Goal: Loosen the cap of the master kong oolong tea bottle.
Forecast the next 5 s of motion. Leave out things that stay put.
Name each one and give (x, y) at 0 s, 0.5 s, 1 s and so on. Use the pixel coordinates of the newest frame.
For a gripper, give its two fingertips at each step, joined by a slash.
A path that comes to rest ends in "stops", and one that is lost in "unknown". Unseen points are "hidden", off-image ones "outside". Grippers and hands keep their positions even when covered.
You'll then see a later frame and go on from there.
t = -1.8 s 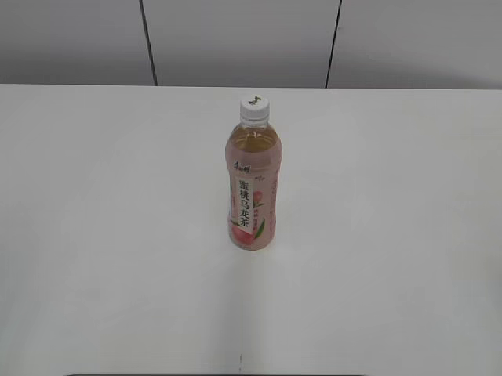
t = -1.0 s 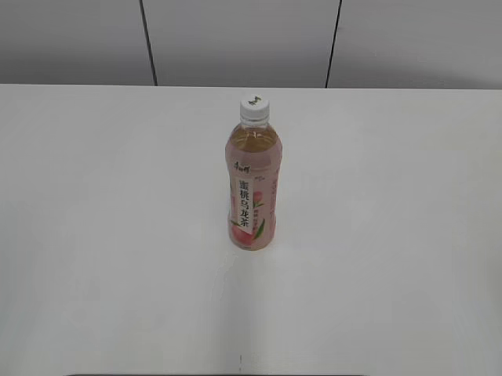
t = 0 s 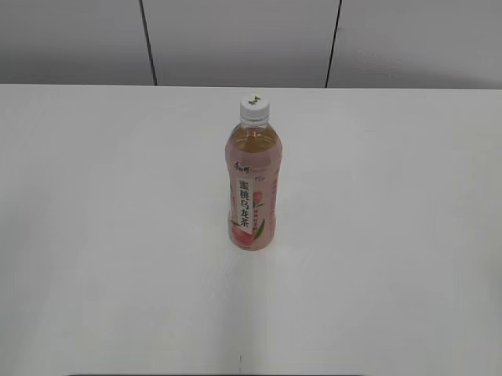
robot's left gripper: outside outside outside (67, 164)/(93, 174) (164, 190)/(188, 213) (191, 205)/(219, 235) (218, 180)/(244, 211) (235, 170)/(261, 200) (249, 152)/(274, 181) (256, 152)/(275, 174) (257, 152)/(276, 174)

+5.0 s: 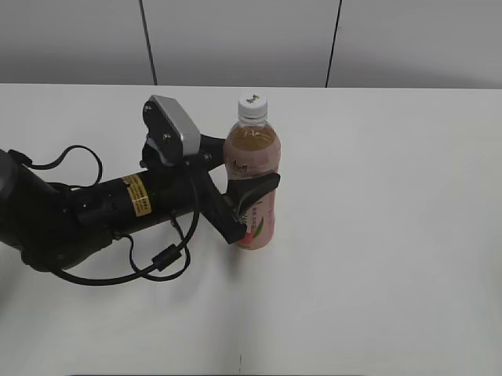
pink oolong tea bottle: (253, 179) (248, 174) (244, 170) (240, 173) (234, 185) (231, 191) (233, 186) (234, 177) stops
white bottle cap: (253, 106) (254, 99) (255, 92) (255, 92) (258, 110) (260, 121) (262, 116) (263, 109) stops
robot's left gripper: (257, 152)/(276, 174) (259, 154)/(277, 176) (251, 137)/(270, 160) (242, 151)/(260, 173) (245, 164)/(261, 191) (243, 166)/(258, 194) (242, 163)/(256, 191) (246, 149)/(261, 177) (242, 153)/(256, 180) stops
robot's right gripper: outside outside outside outside (500, 163)/outside (361, 80)/(394, 88) (264, 74)/(300, 82) (256, 91)/(291, 99) (246, 103)/(278, 111) (246, 104)/(273, 112) (248, 109)/(270, 115)

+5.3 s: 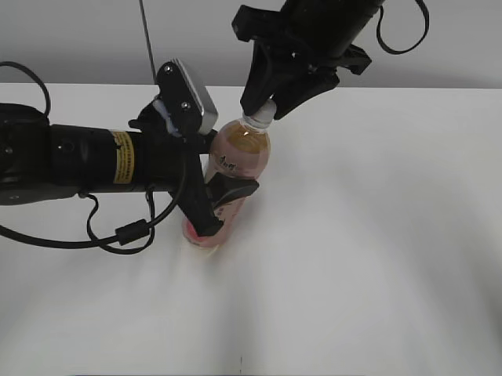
white bottle cap: (260, 110) (260, 111) (258, 113) (254, 114) (250, 115) (248, 115) (249, 116) (249, 116) (250, 117) (252, 118) (255, 118)
robot's right gripper: (249, 110)/(269, 114) (256, 117)/(267, 109) (265, 121)/(260, 104) (254, 114)/(234, 96) (263, 106)/(251, 98) (305, 81)/(281, 54) (251, 51)/(286, 53) (241, 72)/(283, 92) (233, 107)/(273, 124) (236, 112)/(264, 125) (240, 115)/(264, 123)

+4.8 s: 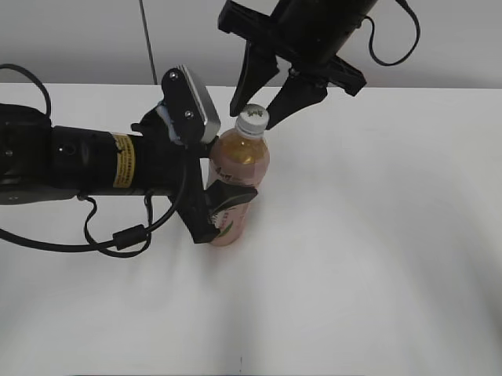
pink oolong tea bottle: (236, 180) (236, 180) (229, 183) (228, 183) (228, 183) (227, 182) (225, 180) (223, 177) (227, 175) (237, 176) (232, 178)
white bottle cap: (253, 118) (257, 118) (269, 123) (268, 123) (266, 123) (264, 122) (261, 115) (260, 109) (264, 103) (270, 111) (267, 114)
robot's left gripper: (242, 158)/(255, 187) (242, 158)/(255, 187) (241, 159)/(254, 188) (241, 159)/(254, 188) (241, 159)/(254, 188) (240, 159)/(254, 188) (238, 157)/(252, 185) (236, 155)/(250, 182) (240, 150)/(255, 176) (247, 153)/(261, 182) (243, 155)/(257, 184)
robot's right gripper: (238, 114)/(263, 124) (246, 116)/(270, 122) (260, 119)/(281, 120) (256, 119)/(277, 120) (256, 124)/(268, 115) (260, 127)/(254, 110) (266, 127)/(245, 111) (270, 119)/(247, 109) (274, 112)/(251, 103) (285, 121)/(242, 102) (303, 108)/(273, 66)

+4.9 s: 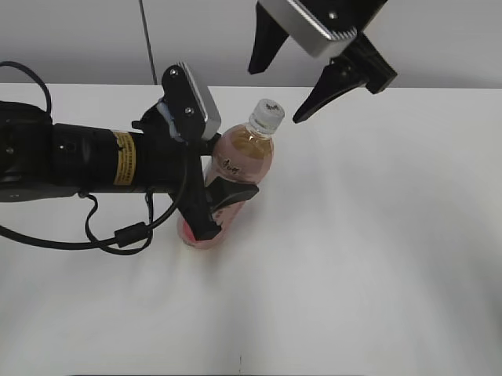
pink oolong tea bottle: (232, 178) (232, 178) (232, 178) (232, 178) (232, 177) (232, 177) (232, 176) (231, 177) (230, 176) (235, 168) (251, 155)
white bottle cap: (267, 114) (267, 114) (267, 114) (267, 114) (267, 113) (266, 112) (266, 111) (265, 111) (263, 108) (262, 105) hidden
robot's right gripper: (299, 113)/(262, 73) (264, 63)/(286, 49) (259, 51)/(306, 82) (249, 85)/(291, 110) (247, 94)/(286, 117) (241, 105)/(277, 125) (248, 112)/(271, 123) (256, 124)/(263, 113) (267, 126)/(252, 107) (266, 111)/(245, 96) (268, 84)/(250, 65)

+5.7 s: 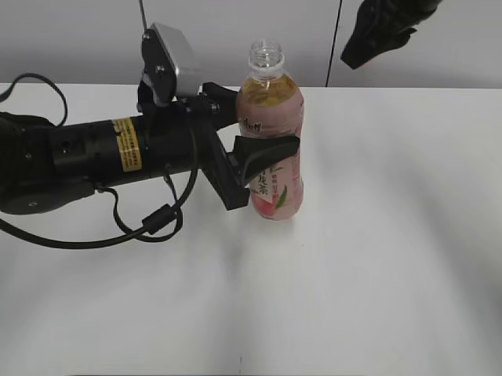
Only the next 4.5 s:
pink oolong tea bottle: (272, 136) (267, 156) (261, 175) (262, 180) (263, 184) stops
white bottle cap: hidden hidden (377, 219) (373, 221) (369, 224) stops
robot's left gripper: (276, 110)/(294, 136) (274, 130)/(292, 153) (266, 149)/(284, 171) (268, 156)/(285, 177) (269, 145)/(289, 170) (255, 154)/(277, 181) (200, 128)/(225, 150) (119, 89)/(152, 97) outside/(31, 92) (7, 102)/(38, 89)
robot's right gripper: (352, 67)/(360, 54) (377, 198)/(389, 189) (367, 228)/(379, 220) (354, 235)/(373, 225) (348, 232)/(375, 219) (352, 233)/(381, 221) (360, 202)/(391, 191) (363, 196)/(396, 187) (362, 197)/(394, 188) (358, 201)/(389, 195)

